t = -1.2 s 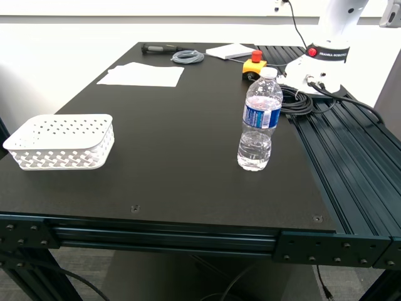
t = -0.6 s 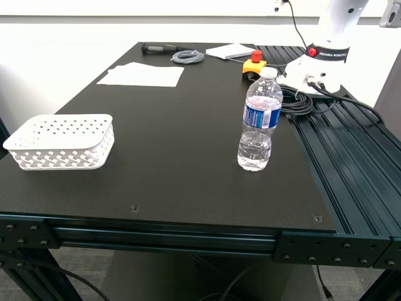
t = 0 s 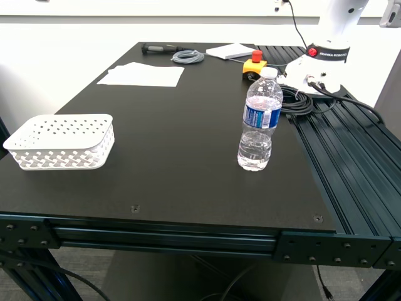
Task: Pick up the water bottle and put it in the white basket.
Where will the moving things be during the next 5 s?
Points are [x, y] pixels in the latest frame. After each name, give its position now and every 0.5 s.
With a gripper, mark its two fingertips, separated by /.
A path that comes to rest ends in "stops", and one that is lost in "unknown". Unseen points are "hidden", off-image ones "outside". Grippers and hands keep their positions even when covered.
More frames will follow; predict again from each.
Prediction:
clear water bottle with blue label: [260, 120] [260, 120] [260, 120] [260, 120] [260, 120] [264, 121] [253, 84] [109, 71] [93, 87] [78, 103] [57, 111]
black robot gripper: outside [196, 38]/[196, 34] [221, 72]/[219, 68] [247, 69]/[246, 65] [255, 85]/[259, 77] [280, 83]/[277, 77] [269, 40]/[265, 34] [130, 34]/[128, 28] [114, 48]/[113, 43] [98, 62]/[98, 57] [96, 45]/[97, 41]

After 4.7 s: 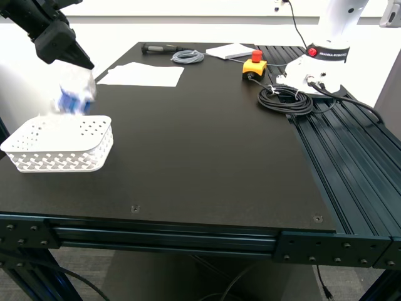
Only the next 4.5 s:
clear water bottle with blue label: [71, 110] [48, 112] [39, 113] stops
black robot gripper: [92, 68]/[92, 63] [99, 30]/[100, 26] [102, 15]/[103, 12] stops

